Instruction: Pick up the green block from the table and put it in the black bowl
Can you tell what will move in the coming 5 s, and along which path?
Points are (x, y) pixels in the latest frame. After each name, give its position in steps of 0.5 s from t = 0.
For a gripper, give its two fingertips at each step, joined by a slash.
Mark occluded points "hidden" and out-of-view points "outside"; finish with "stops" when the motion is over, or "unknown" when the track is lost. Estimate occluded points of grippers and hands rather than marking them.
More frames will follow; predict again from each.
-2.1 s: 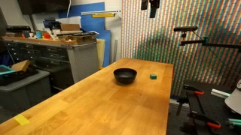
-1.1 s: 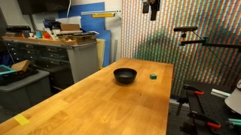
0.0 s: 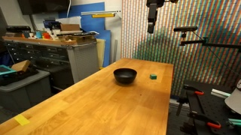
gripper: (151, 33)/(150, 33) (153, 40)/(154, 41) (157, 48)/(159, 51) (160, 54)/(163, 58) (159, 59)/(163, 63) (158, 66)/(163, 71) (157, 70)/(163, 75) (155, 71)/(161, 76) (153, 72)/(158, 78) (153, 75)/(158, 80) (152, 76)/(154, 79)

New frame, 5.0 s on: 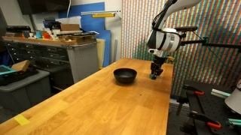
green block: (153, 77) (153, 77) (152, 76) (146, 71) (136, 61) (129, 60) (126, 65) (124, 72) (125, 75) stops
gripper: (152, 76)/(154, 79) (152, 76)/(154, 79) (151, 75)/(154, 78) (146, 72)/(148, 74) (134, 60)/(136, 63) (128, 58)/(129, 60) (126, 67)/(127, 68) (123, 73)/(124, 75) (125, 74)/(125, 77) (121, 68)/(122, 73) (121, 63)/(121, 67)

